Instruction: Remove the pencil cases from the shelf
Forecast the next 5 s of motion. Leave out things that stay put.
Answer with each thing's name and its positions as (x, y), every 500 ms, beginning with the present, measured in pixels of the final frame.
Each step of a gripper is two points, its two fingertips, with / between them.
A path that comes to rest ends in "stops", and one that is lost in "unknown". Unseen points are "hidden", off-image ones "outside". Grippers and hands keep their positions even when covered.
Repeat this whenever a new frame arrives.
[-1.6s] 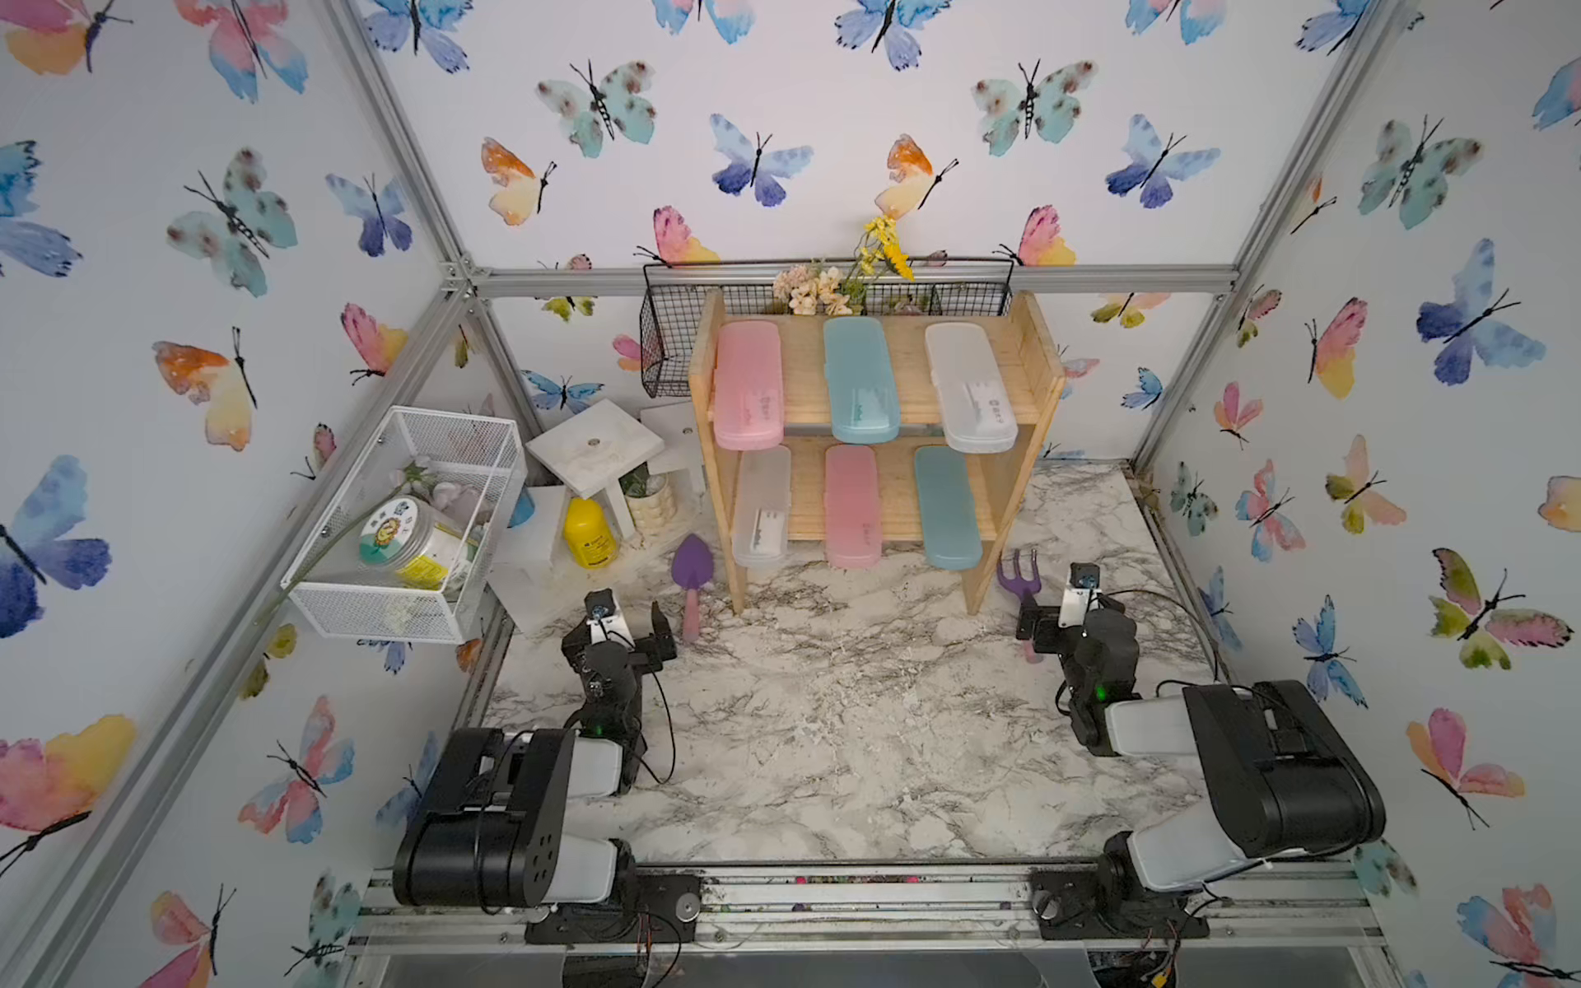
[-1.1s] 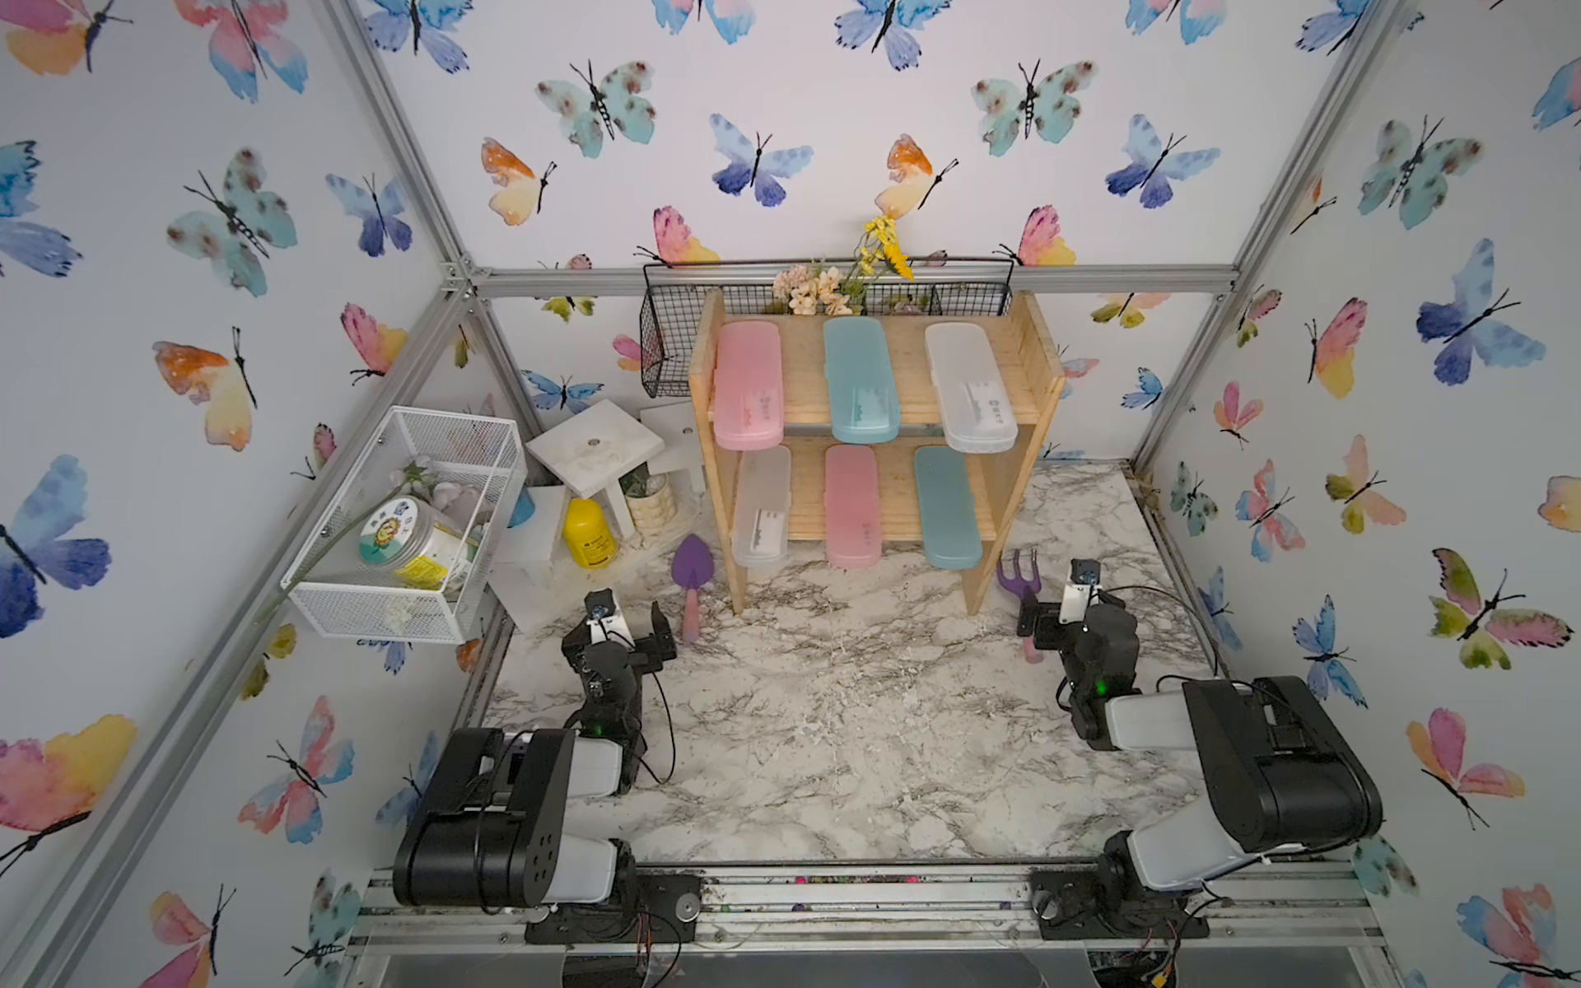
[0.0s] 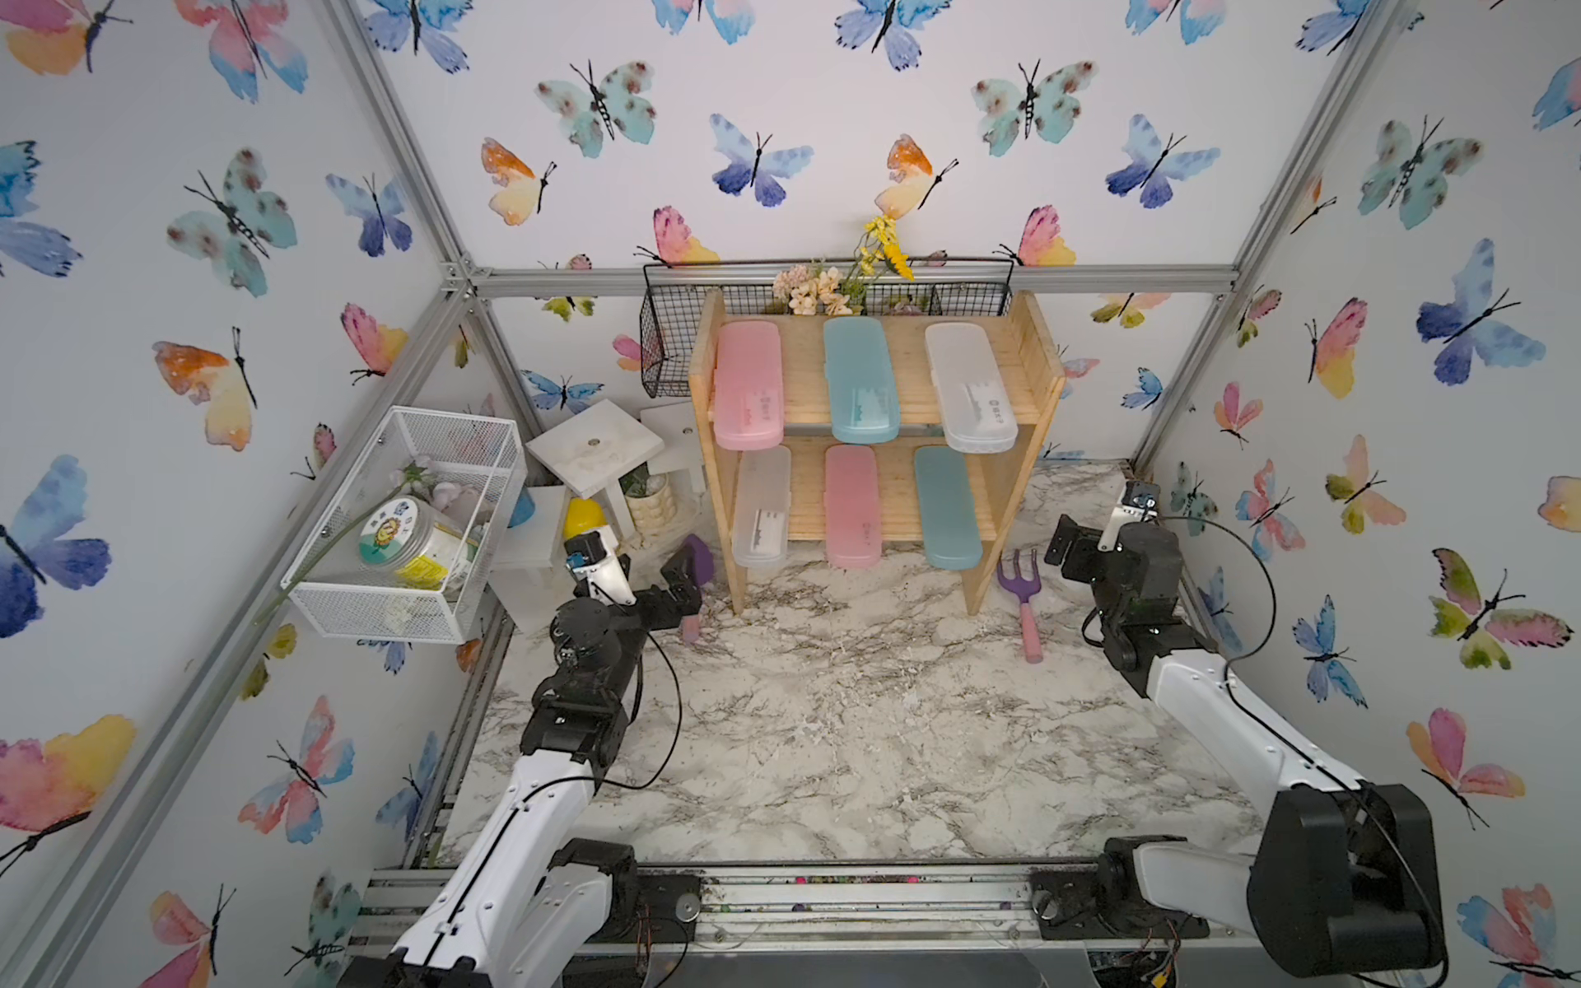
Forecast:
clear frosted pencil case: (761, 504) (761, 504) (761, 504) (767, 503) (763, 515) (765, 551) (800, 590) (798, 589) (801, 589) (848, 612) (960, 682)
robot's left gripper: (629, 556)/(690, 546) (709, 570)/(745, 549) (741, 563)/(758, 538) (752, 544)/(756, 538) (747, 558)/(752, 554) (732, 639)/(742, 642) (770, 664)/(782, 670) (768, 658)/(780, 663) (766, 658)/(778, 664) (735, 645)/(793, 666) (711, 638)/(778, 650)
robot's right gripper: (1064, 519)/(1131, 534) (1050, 545)/(1117, 558) (1048, 546)/(1115, 559) (1048, 543)/(1115, 556) (1042, 532)/(1108, 544) (973, 557)/(1014, 558) (815, 601)/(856, 592) (772, 601)/(818, 594) (765, 589)/(802, 586) (822, 604)/(868, 597) (941, 693)/(995, 685)

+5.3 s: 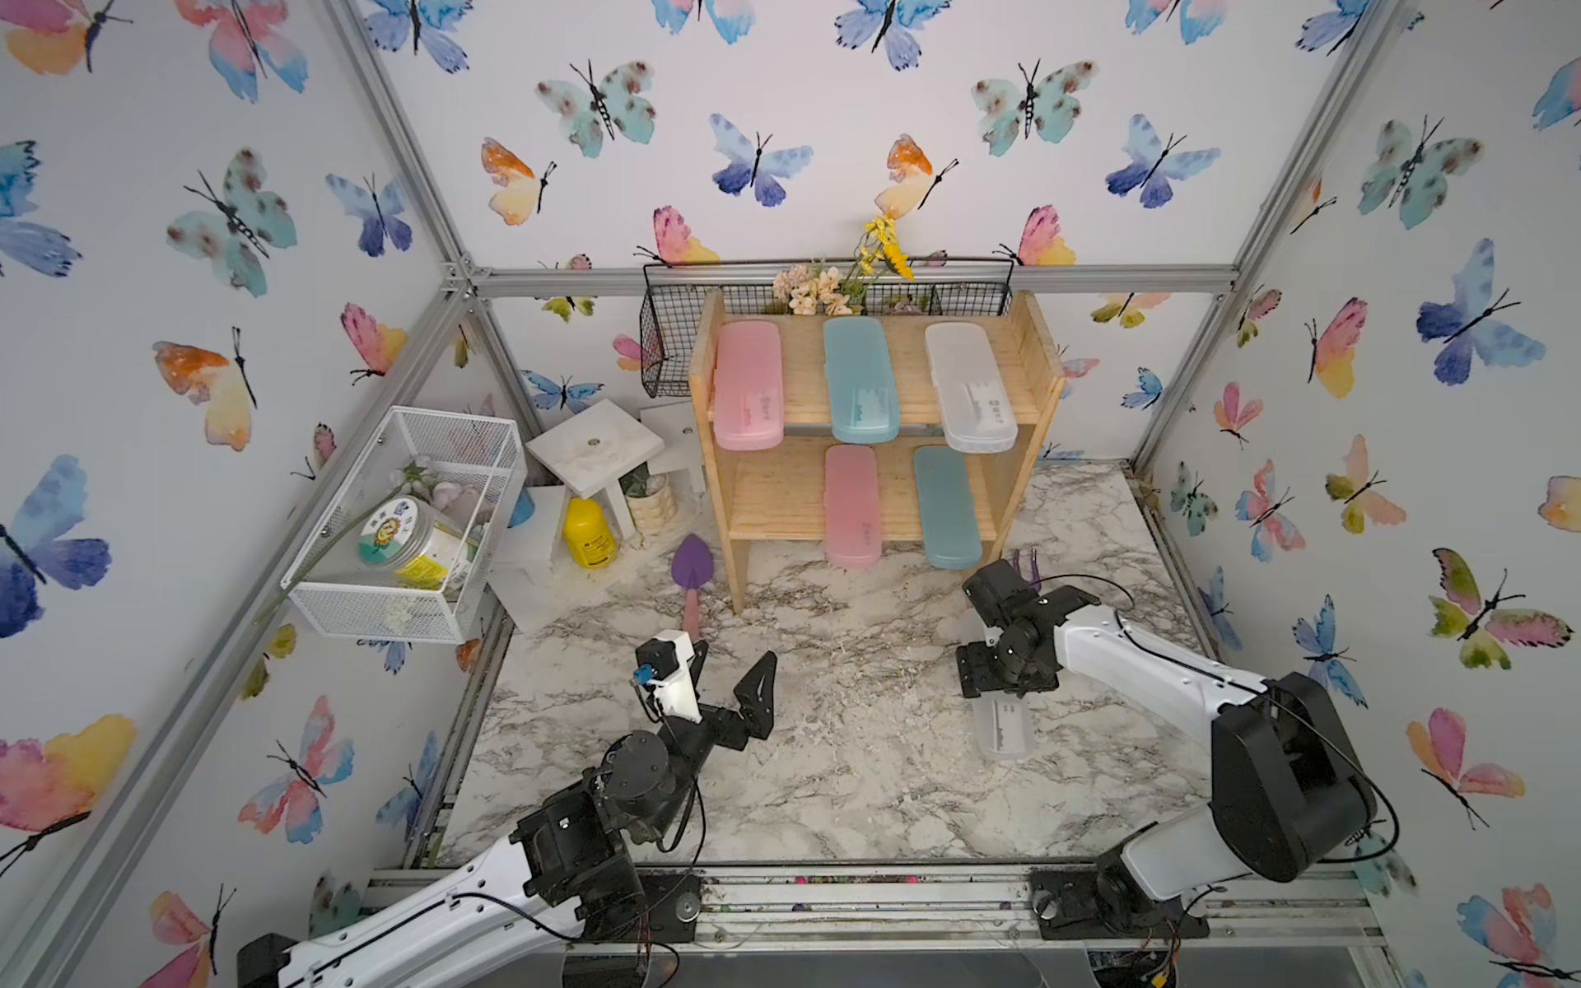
plain pink pencil case: (852, 504) (852, 504) (852, 504) (852, 504) (852, 504) (852, 504) (857, 500) (830, 526) (823, 580) (815, 588) (795, 588)
robot's left gripper: (707, 645)/(774, 657) (704, 645)/(770, 655) (706, 647)/(773, 655) (734, 617)/(779, 606) (820, 577)/(841, 557) (839, 558)/(850, 533) (851, 550)/(853, 543) (826, 586)/(831, 582) (809, 655)/(822, 659) (799, 662)/(814, 667) (786, 665)/(801, 669)
robot's right gripper: (969, 685)/(1022, 680) (975, 687)/(1025, 683) (969, 686)/(1029, 681) (988, 617)/(1054, 618) (994, 579)/(1063, 584) (992, 575)/(1061, 580) (989, 572)/(1057, 577) (979, 566)/(1041, 568) (862, 599)/(906, 590) (792, 615)/(841, 607) (759, 605)/(803, 591)

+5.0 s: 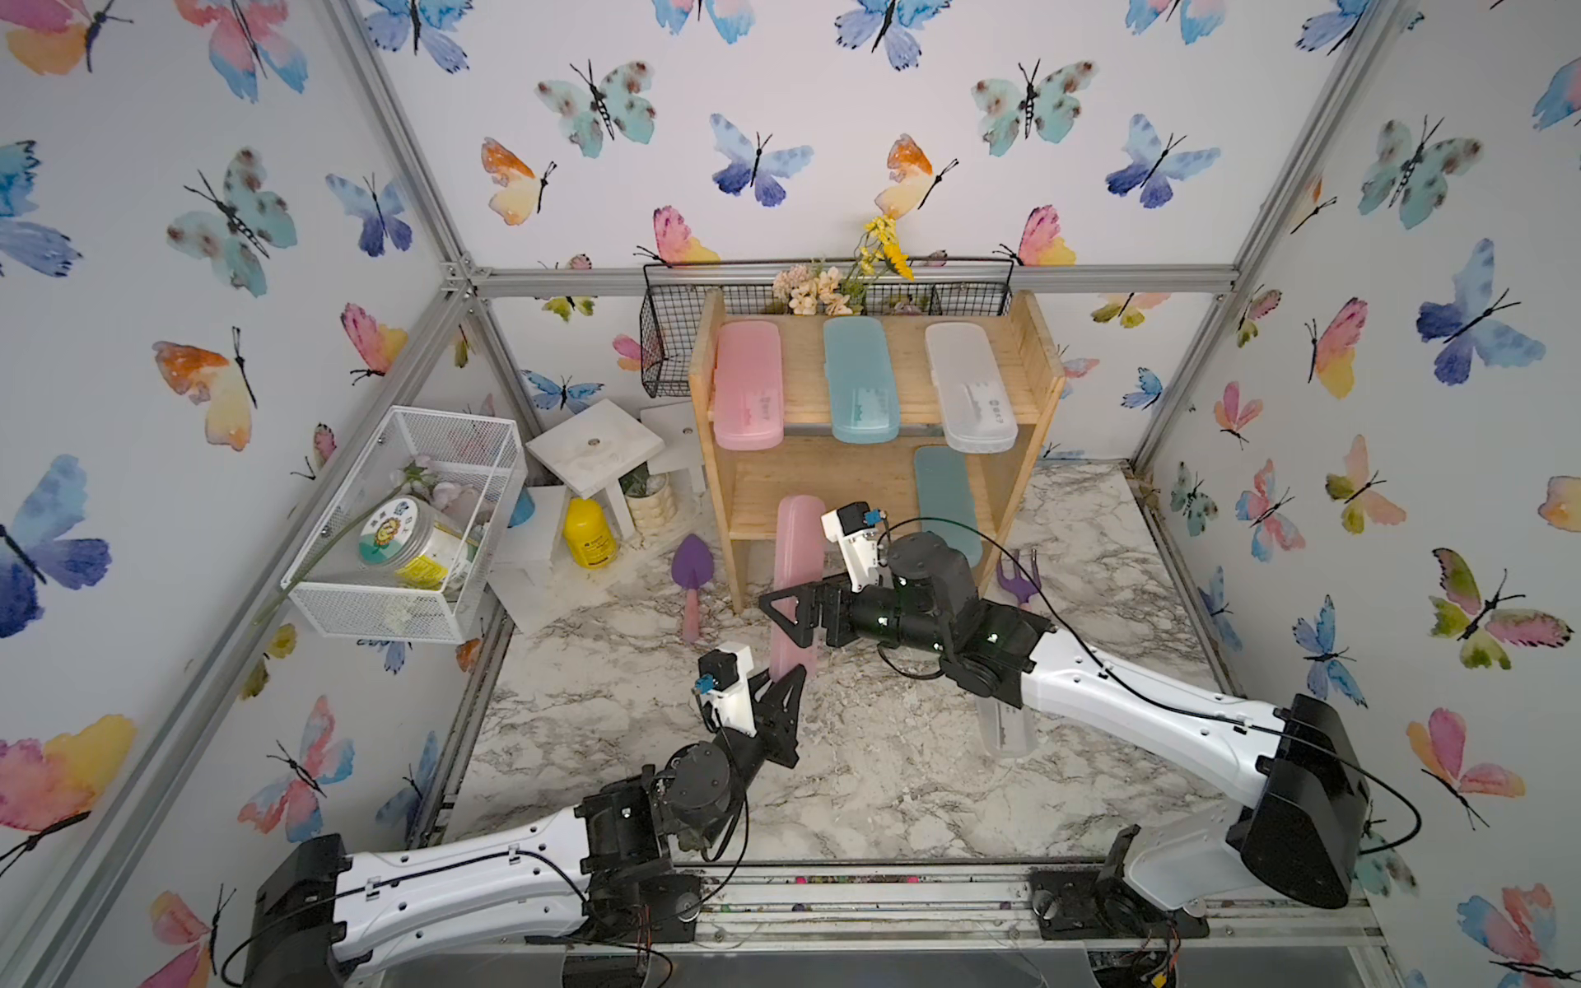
plain pink pencil case: (795, 588) (793, 590) (880, 666) (932, 695) stops
robot's left gripper: (786, 665)/(801, 669) (774, 663)/(807, 671) (736, 653)/(803, 663) (723, 654)/(791, 660) (723, 659)/(790, 664) (719, 661)/(787, 664) (736, 640)/(793, 632) (890, 598)/(929, 581) (931, 577)/(956, 554) (929, 564)/(949, 542) (939, 555)/(949, 543)
robot's right gripper: (759, 605)/(803, 591) (763, 601)/(802, 590) (845, 646)/(893, 633) (920, 711)/(971, 710) (912, 705)/(961, 702) (907, 703)/(963, 698) (933, 657)/(996, 655) (1027, 607)/(1091, 629) (1032, 589)/(1095, 610) stops

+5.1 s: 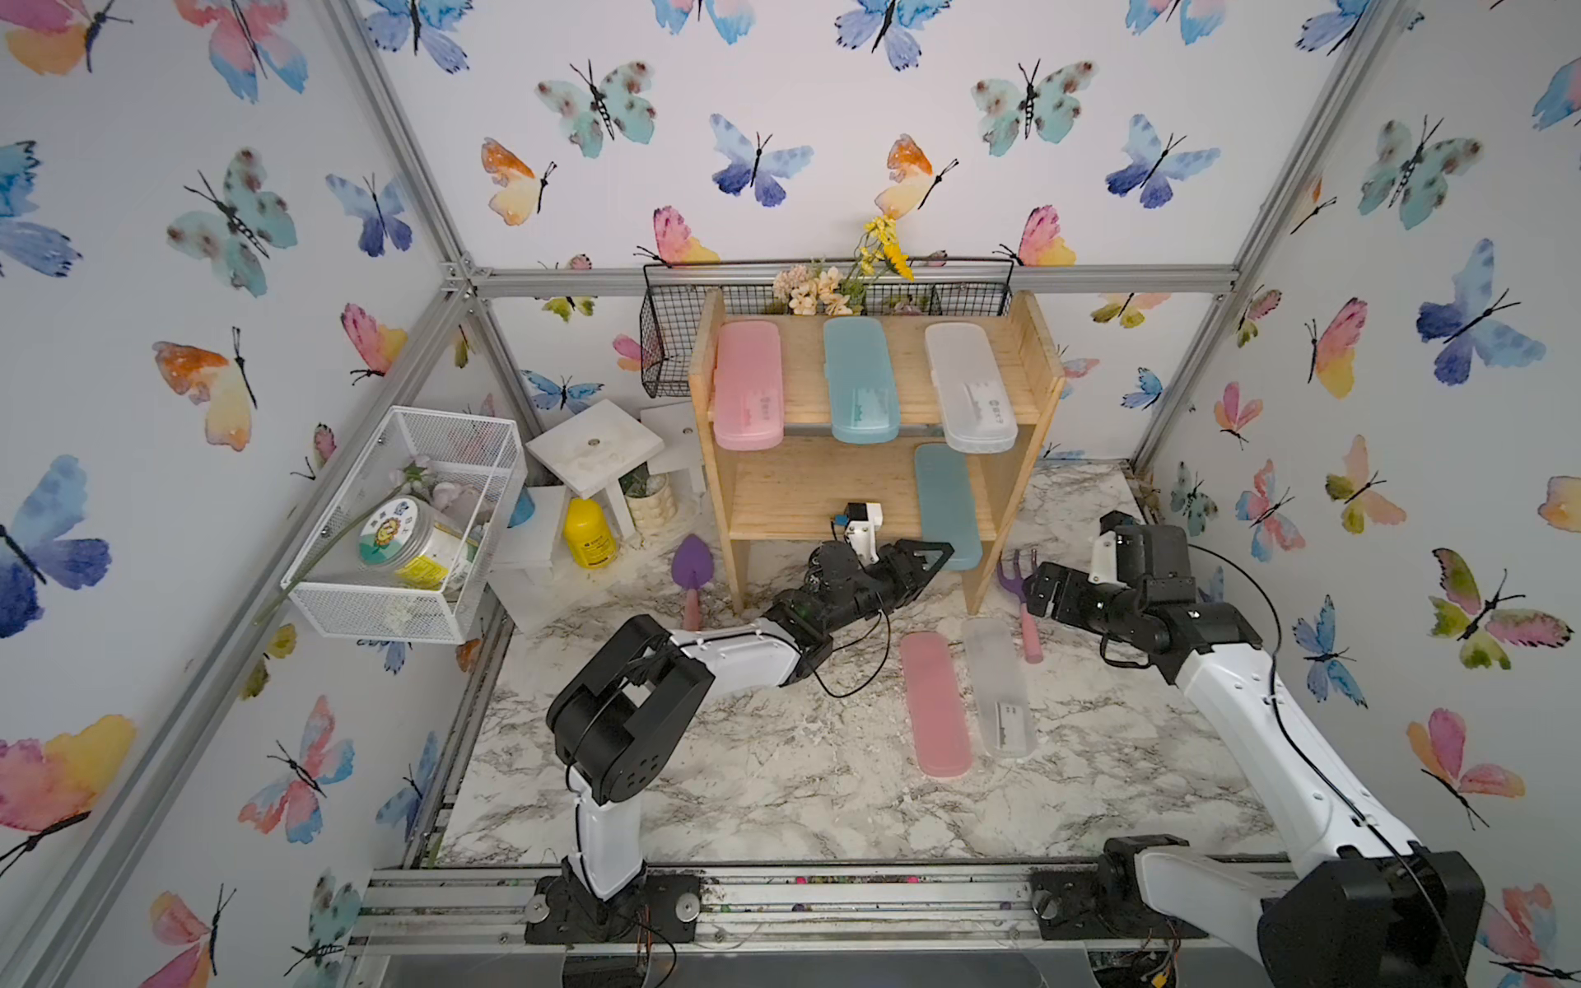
plain teal pencil case: (946, 506) (915, 523) (889, 558) (857, 578) (842, 580) (838, 585) (857, 601) (882, 677) (874, 695) stops
robot's left gripper: (939, 555)/(949, 543) (926, 568)/(932, 562) (876, 627)/(889, 628) (846, 648)/(860, 649) (833, 652)/(847, 653) (829, 654)/(843, 655) (792, 651)/(852, 654) (740, 650)/(805, 646) (737, 665)/(801, 660) (737, 664)/(800, 659) (747, 646)/(809, 640)
robot's right gripper: (1025, 585)/(1085, 604) (1020, 581)/(1078, 596) (990, 557)/(1033, 563) (865, 596)/(908, 592) (827, 587)/(873, 584) (812, 587)/(854, 585) (825, 597)/(864, 594) (854, 678)/(900, 678) (847, 699)/(896, 700) (845, 693)/(896, 693) (846, 678)/(908, 680)

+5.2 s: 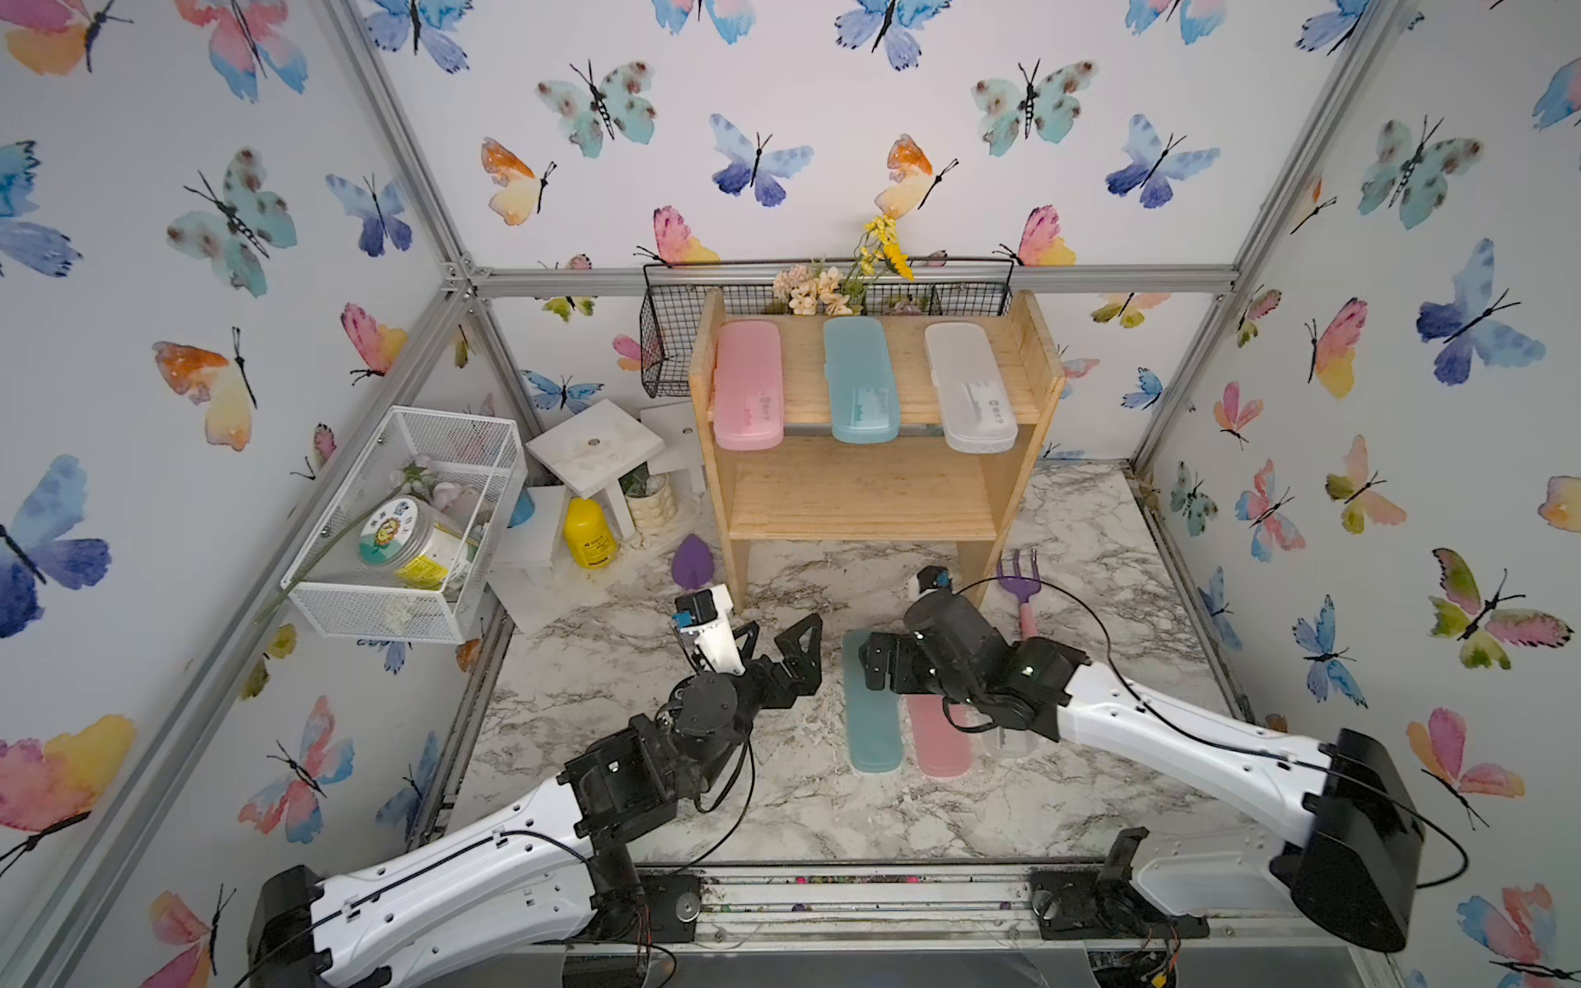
pink pencil case with label: (748, 385) (748, 385) (748, 385) (748, 385) (748, 384) (752, 376) (724, 418) (681, 490) (671, 532) (664, 537) (662, 541)
robot's left gripper: (756, 625)/(816, 617) (737, 527)/(758, 510) (722, 465)/(732, 428) (726, 456)/(732, 419) (725, 437)/(728, 415) (725, 429)/(726, 419) (707, 486)/(713, 486) (653, 586)/(665, 591) (647, 615)/(659, 619) stops
robot's right gripper: (862, 652)/(924, 654) (926, 632)/(991, 638) (929, 630)/(994, 636) (932, 630)/(996, 635) (930, 628)/(993, 634) (929, 628)/(993, 633) (949, 572)/(1011, 577) (874, 536)/(921, 530) (681, 555)/(737, 539) (633, 539)/(696, 527) (635, 541)/(700, 532)

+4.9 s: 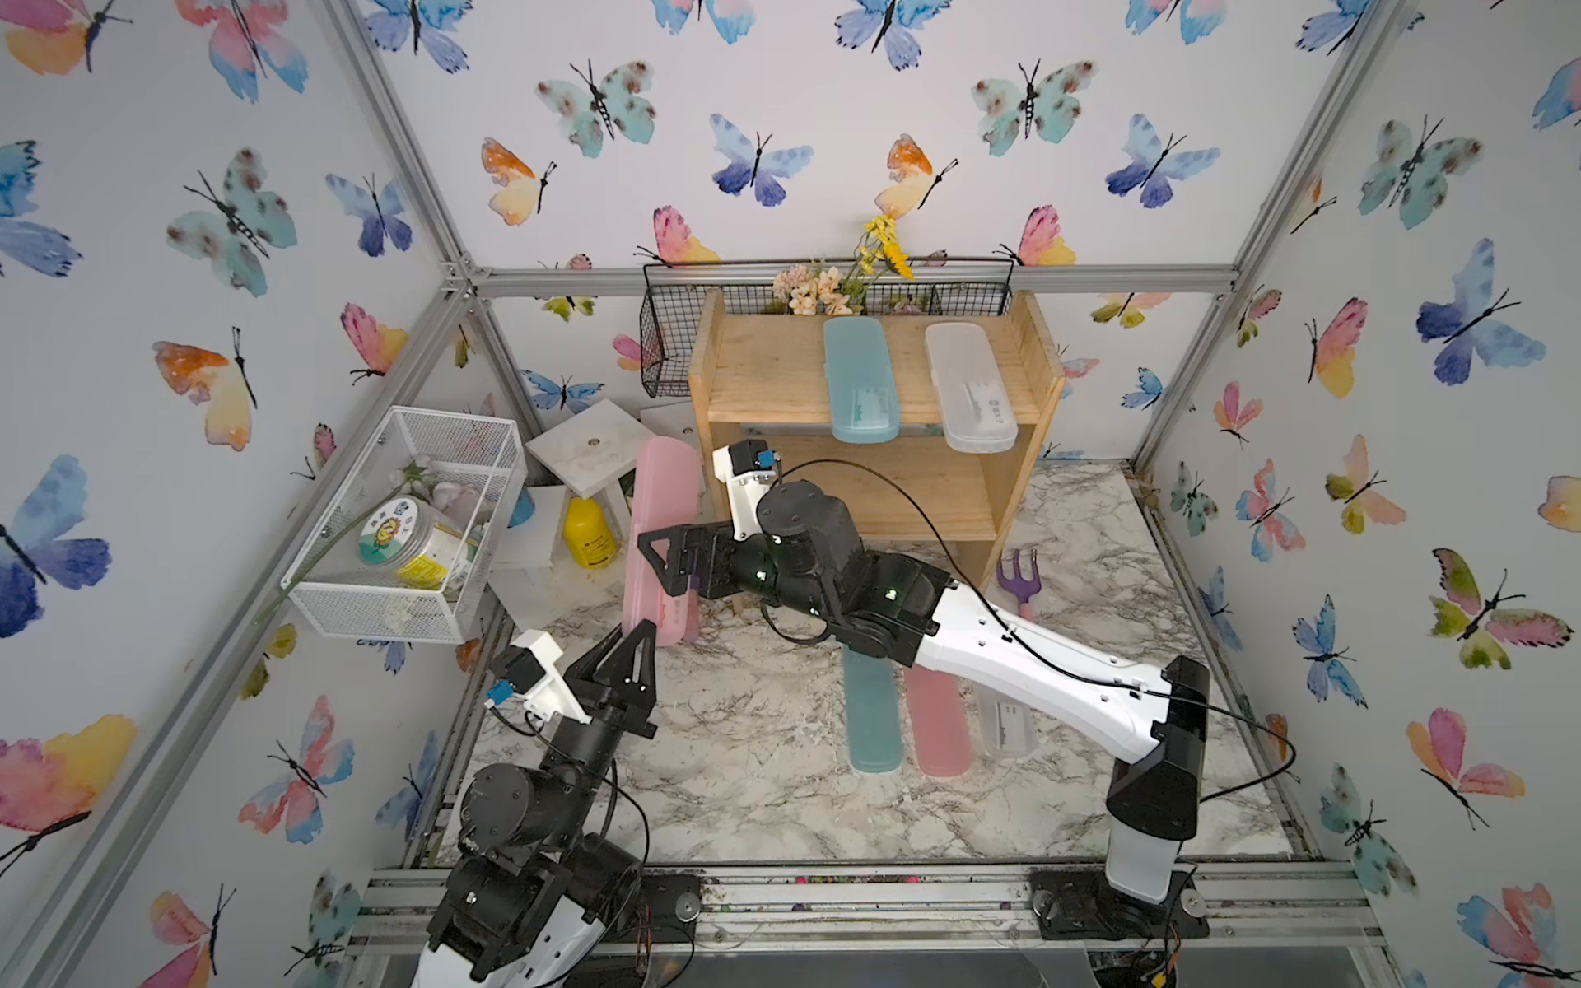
pink pencil case with label: (662, 541) (662, 543) (693, 574) (795, 658) (813, 710) stops
robot's left gripper: (639, 621)/(652, 623) (637, 622)/(651, 624) (631, 623)/(664, 628) (611, 616)/(673, 615) (637, 613)/(698, 604) (644, 620)/(703, 609) (645, 621)/(705, 610) (686, 595)/(738, 581) (812, 480)/(837, 460) (838, 433)/(864, 401) (850, 421)/(861, 406)
robot's right gripper: (639, 541)/(704, 532) (621, 544)/(686, 535) (633, 554)/(687, 547) (760, 642)/(812, 630) (787, 718)/(840, 709) (777, 714)/(833, 705) (780, 694)/(838, 686) (834, 664)/(899, 656) (947, 600)/(1016, 610) (955, 602)/(1023, 611) (962, 601)/(1030, 610)

